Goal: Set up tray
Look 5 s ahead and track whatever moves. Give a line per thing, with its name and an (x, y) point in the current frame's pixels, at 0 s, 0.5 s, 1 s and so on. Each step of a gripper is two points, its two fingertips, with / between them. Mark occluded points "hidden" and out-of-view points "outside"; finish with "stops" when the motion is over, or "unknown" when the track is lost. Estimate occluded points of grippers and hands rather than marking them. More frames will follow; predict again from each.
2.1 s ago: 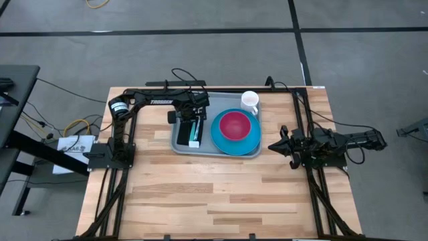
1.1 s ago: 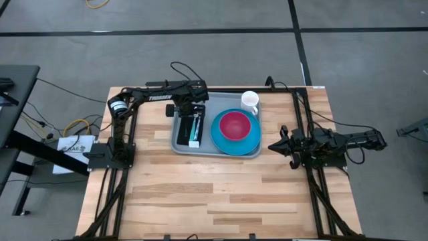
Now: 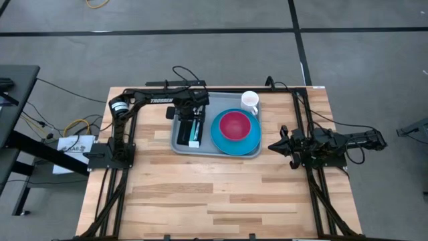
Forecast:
robot's left gripper: (186, 121)/(186, 121) (185, 121)/(187, 122) (191, 112)/(194, 113) (227, 99)/(230, 101) (244, 109)/(246, 113) (211, 118)/(210, 124) (160, 115)/(159, 120) (156, 128)/(155, 132) (166, 133)/(166, 137) (170, 144)/(169, 148) (170, 144)/(169, 148)

